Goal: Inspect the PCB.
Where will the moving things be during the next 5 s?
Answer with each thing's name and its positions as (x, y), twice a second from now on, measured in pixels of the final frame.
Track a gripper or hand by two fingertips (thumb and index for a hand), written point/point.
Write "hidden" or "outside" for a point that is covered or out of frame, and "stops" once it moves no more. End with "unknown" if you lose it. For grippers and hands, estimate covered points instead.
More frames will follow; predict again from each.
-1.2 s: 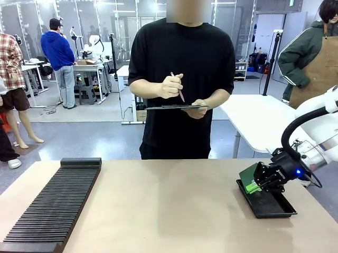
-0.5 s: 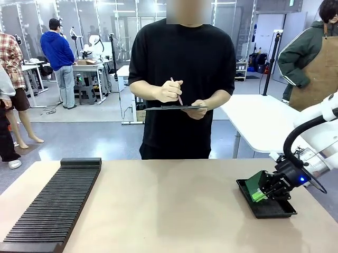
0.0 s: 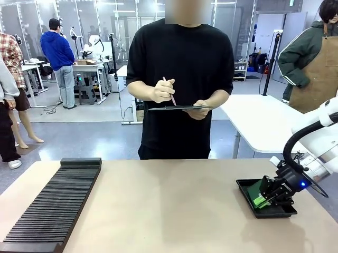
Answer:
green circuit board: (260, 193) (264, 197) (265, 201) stops
hand on the left: (174, 80)/(173, 87) (172, 82)/(171, 89) (155, 84)/(154, 91) (153, 84)/(152, 92) (162, 87)/(161, 94) (161, 84)/(161, 92) (133, 86)/(137, 93) (133, 81)/(138, 92) (130, 70)/(146, 84) (139, 65)/(155, 81) (151, 63)/(160, 77)
hand on the right: (194, 105)/(183, 110) (186, 106)/(176, 111) (179, 108)/(171, 114) (180, 108)/(173, 115) (186, 110)/(181, 118) (192, 111)/(186, 120) (185, 114)/(184, 123) (184, 115)/(184, 123) (186, 115)/(185, 123) (188, 113)/(184, 121) (192, 111)/(186, 119)
robot's right gripper: (262, 209)/(253, 200) (268, 208)/(255, 199) (284, 204)/(260, 190) (288, 204)/(263, 190) (289, 204)/(264, 190) (289, 204)/(264, 190) (289, 202)/(264, 189) (312, 176)/(287, 155) outside outside outside

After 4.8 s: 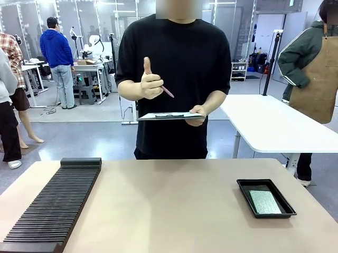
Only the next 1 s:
hand on the left: (146, 58)/(160, 78) (158, 70)/(160, 76) (173, 89)/(165, 95)
hand on the right: (190, 112)/(185, 120) (194, 110)/(187, 118) (195, 106)/(182, 113)

